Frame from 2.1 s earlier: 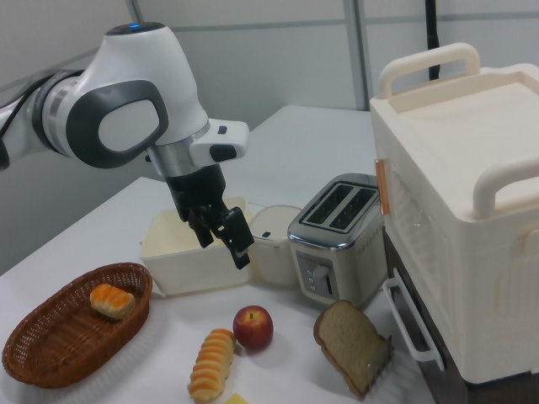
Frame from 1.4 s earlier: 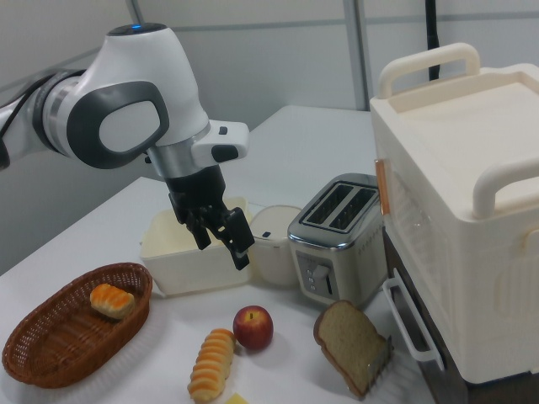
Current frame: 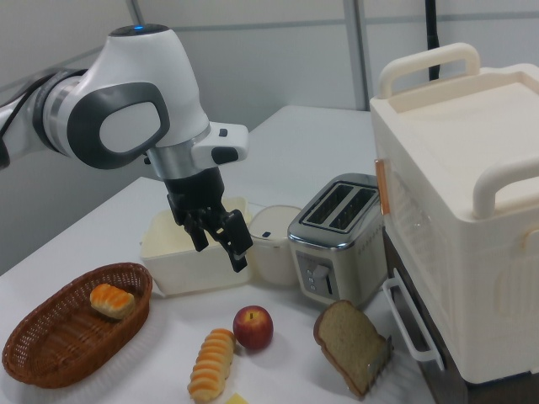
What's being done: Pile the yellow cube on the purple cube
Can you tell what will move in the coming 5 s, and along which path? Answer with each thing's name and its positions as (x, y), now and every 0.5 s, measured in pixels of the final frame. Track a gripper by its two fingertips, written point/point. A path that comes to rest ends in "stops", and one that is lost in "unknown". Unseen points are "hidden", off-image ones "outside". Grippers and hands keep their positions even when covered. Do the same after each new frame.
gripper: (241, 268)/(206, 250) (240, 270)/(206, 251) (240, 276)/(205, 257) (235, 292)/(200, 272) (235, 335)/(203, 309) (232, 372)/(200, 341) (246, 379)/(214, 347) (233, 381)/(200, 350) (232, 377)/(199, 350) (232, 397)/(199, 367) outside/(206, 376)

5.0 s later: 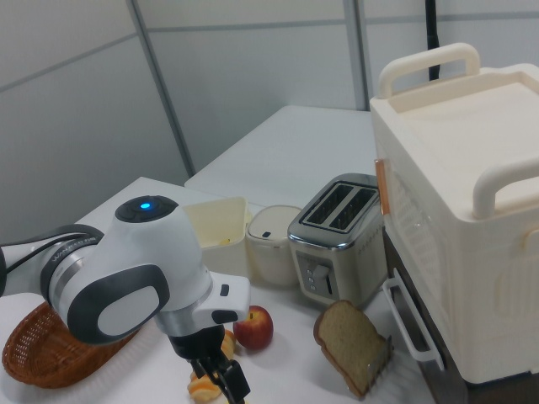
gripper: outside/(206, 376) outside/(209, 377) (228, 393)/(194, 361) (229, 397)/(196, 363) outside/(198, 373) outside/(197, 376) (234, 376)/(201, 343) (236, 374)/(203, 343) (225, 368)/(192, 336) (226, 385)/(196, 351) (236, 400)/(206, 367)

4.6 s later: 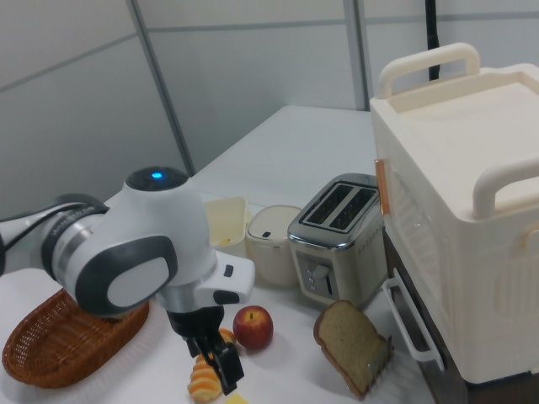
gripper: (231, 390)/(201, 356) (236, 400)/(206, 367) (237, 397)/(207, 365) (243, 392)/(214, 362) (245, 392)/(216, 361) (244, 390)/(215, 361) (248, 387)/(218, 357) (247, 384)/(218, 355) (248, 383)/(218, 354) (247, 386)/(217, 356) outside/(205, 376)

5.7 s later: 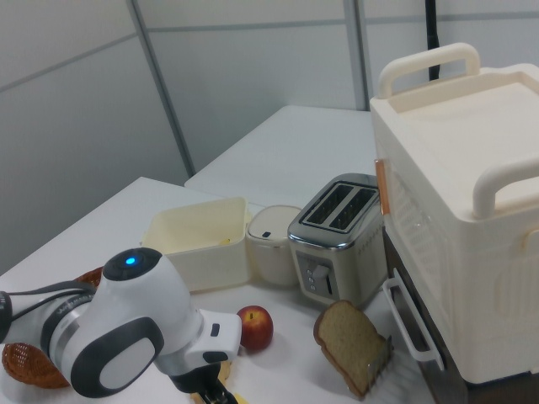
yellow cube: (237, 402) hidden hidden hidden hidden hidden hidden hidden hidden hidden (306, 401)
gripper: outside/(210, 399) outside outside outside/(233, 400) outside outside outside outside outside/(244, 397) outside/(276, 391) outside/(298, 402)

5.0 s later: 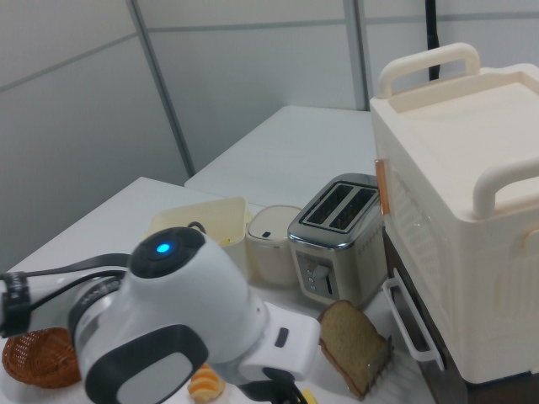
gripper: outside/(300, 402) outside outside outside outside outside outside outside outside/(324, 360) (241, 302)/(213, 271) (226, 289)/(197, 262)

